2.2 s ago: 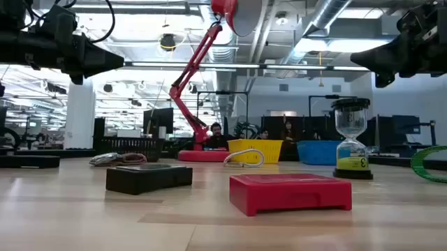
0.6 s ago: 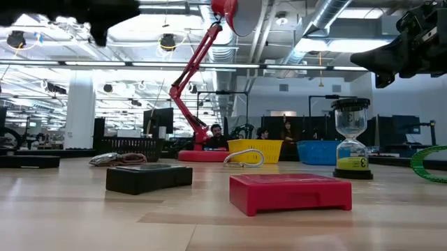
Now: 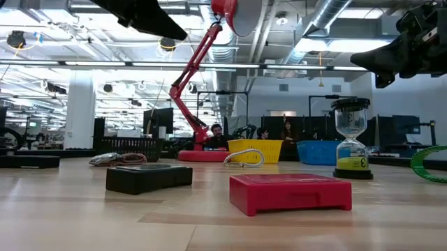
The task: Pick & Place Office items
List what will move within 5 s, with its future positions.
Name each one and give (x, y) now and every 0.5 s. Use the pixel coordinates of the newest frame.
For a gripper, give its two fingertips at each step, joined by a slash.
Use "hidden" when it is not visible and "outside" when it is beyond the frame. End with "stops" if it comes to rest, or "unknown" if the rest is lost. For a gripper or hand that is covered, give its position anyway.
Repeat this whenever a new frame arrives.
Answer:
bundled brown cable: (117, 159) (117, 159) (117, 159) (117, 159) (115, 158) (111, 155) (113, 148) (122, 138) (130, 127) (127, 144) hidden
robot's left gripper: (186, 39)/(187, 39) (193, 29)/(194, 28) (191, 61)/(193, 60) (147, 139)/(151, 138) (122, 160)/(127, 160) (118, 164)/(120, 165) (152, 134)/(153, 134) (162, 94)/(163, 95) (142, 126)/(143, 127) (132, 141)/(133, 143) (133, 144)/(135, 146)

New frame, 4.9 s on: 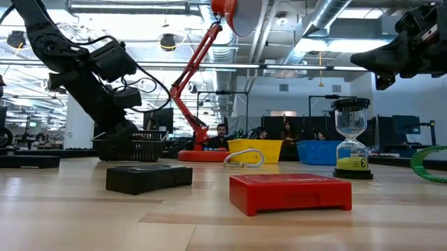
robot's left gripper: (132, 143)/(134, 145) (134, 146)/(134, 146) (131, 147)/(135, 150) (136, 141)/(144, 144) (154, 115)/(162, 113) (165, 75)/(166, 66) (162, 71)/(162, 63) (165, 69)/(166, 60) (165, 68)/(167, 60) (166, 66)/(167, 58) (170, 65)/(172, 57)
robot's right gripper: (352, 59)/(352, 59) (352, 59)/(352, 59) (351, 59)/(351, 59) (351, 59)/(351, 59) (352, 59)/(352, 59) (353, 58)/(353, 58) (358, 55)/(358, 55) (366, 49)/(366, 49) (366, 37)/(366, 37) (353, 49)/(353, 49) (362, 39)/(358, 44)

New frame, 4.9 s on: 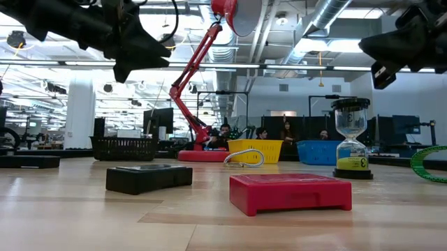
robot's right gripper: (362, 42)/(360, 44) (366, 21)/(356, 33) outside/(350, 13) (332, 16)/(317, 29) (310, 62)/(293, 73) (323, 98)/(306, 105) (325, 107)/(308, 113) (329, 116)/(312, 121) (323, 118)/(312, 122) (318, 112)/(307, 117) (318, 113)/(307, 117)

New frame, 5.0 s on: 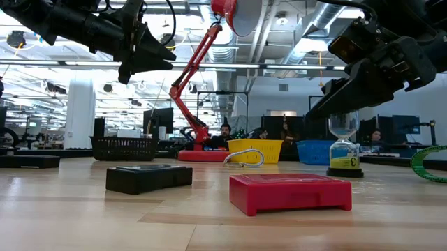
hourglass with yellow sand: (344, 139) (344, 139) (340, 135) (334, 137) (331, 138) (328, 136) (319, 130) (312, 125) (305, 131) (286, 149) (280, 153)
robot's left gripper: (173, 66)/(176, 59) (173, 66)/(176, 59) (173, 66)/(176, 59) (173, 66)/(176, 59) (173, 66)/(176, 59) (173, 66)/(176, 59) (173, 66)/(176, 59) (174, 64)/(176, 57) (176, 44)/(174, 34) (177, 46)/(177, 37) (177, 45)/(177, 36)
robot's right gripper: (318, 113)/(307, 117) (322, 116)/(309, 122) (323, 120)/(312, 124) (318, 107)/(305, 114) (317, 107)/(305, 113) (317, 107)/(305, 113) (313, 108)/(303, 113) (297, 95)/(292, 101) (293, 98)/(290, 104) (292, 99)/(289, 104) (297, 98)/(292, 104)

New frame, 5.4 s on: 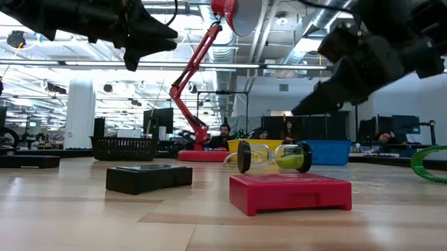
hourglass with yellow sand: (275, 157) (275, 157) (275, 157) (275, 157) (275, 157) (274, 157) (272, 155) (270, 145) (274, 112) (269, 110) (267, 116)
robot's right gripper: (300, 107)/(291, 115) (290, 146)/(283, 147) (277, 174)/(270, 171) (295, 174)/(285, 170) (301, 166)/(289, 162) (298, 166)/(289, 161) (296, 165)/(287, 160) (300, 156)/(288, 148) (294, 105)/(283, 98) (282, 108)/(275, 101) (279, 115)/(275, 110)

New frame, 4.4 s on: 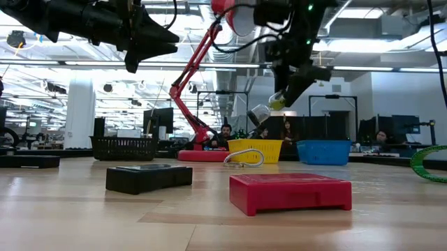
hourglass with yellow sand: (270, 109) (266, 114) (268, 123) (271, 133) (281, 133) (293, 132) (305, 130) (305, 130) (305, 130) (305, 135) (303, 138)
yellow plastic basket: (255, 151) (255, 151) (257, 151) (259, 151) (267, 152) (275, 152) (284, 152) stops
robot's right gripper: (285, 106)/(277, 100) (279, 112)/(275, 107) (278, 115)/(274, 111) (281, 131)/(275, 126) (309, 123)/(297, 121) (315, 120)/(301, 122) (325, 118)/(306, 121) (324, 120)/(306, 120) (322, 119)/(302, 119) (329, 130)/(308, 132) (322, 125)/(300, 127)

